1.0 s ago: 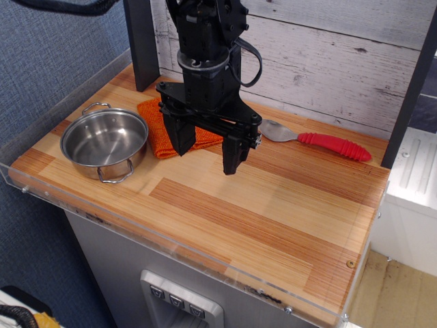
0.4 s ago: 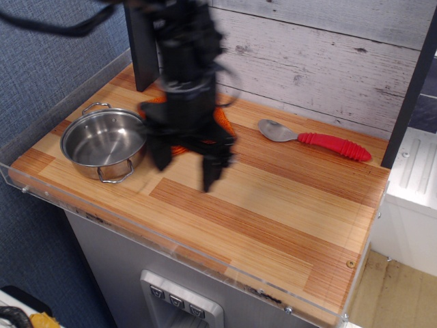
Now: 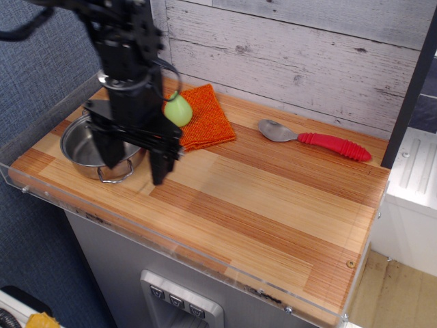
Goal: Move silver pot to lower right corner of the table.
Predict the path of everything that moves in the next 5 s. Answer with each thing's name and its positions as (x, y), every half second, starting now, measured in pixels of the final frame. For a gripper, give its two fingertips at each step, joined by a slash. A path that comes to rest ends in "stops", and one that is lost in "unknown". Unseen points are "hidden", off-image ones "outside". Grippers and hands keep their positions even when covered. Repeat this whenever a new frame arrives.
silver pot: (105, 144) (105, 144) (105, 144) (98, 143) (90, 143) (78, 135) (62, 131) (98, 160) (174, 184) (219, 206) (264, 229)
black robot gripper: (111, 168)/(158, 184) (106, 146)/(147, 163) (109, 150)/(147, 167) (112, 158)/(136, 170) (115, 166)/(124, 173) (108, 158)/(116, 164) (100, 148)/(110, 155) (140, 180)/(150, 187) (213, 208)/(224, 215) (256, 234)/(268, 242) (298, 260)/(311, 269)

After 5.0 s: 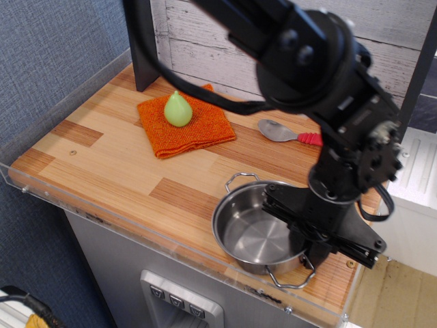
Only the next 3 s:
silver pot: (264, 229) (273, 230) (277, 232) stops
black robot gripper: (298, 260)/(311, 269) (305, 264)/(321, 274) (296, 268)/(330, 282) (259, 239)/(311, 261) (216, 202)/(272, 230) (183, 160)/(234, 179) (155, 112)/(204, 124)

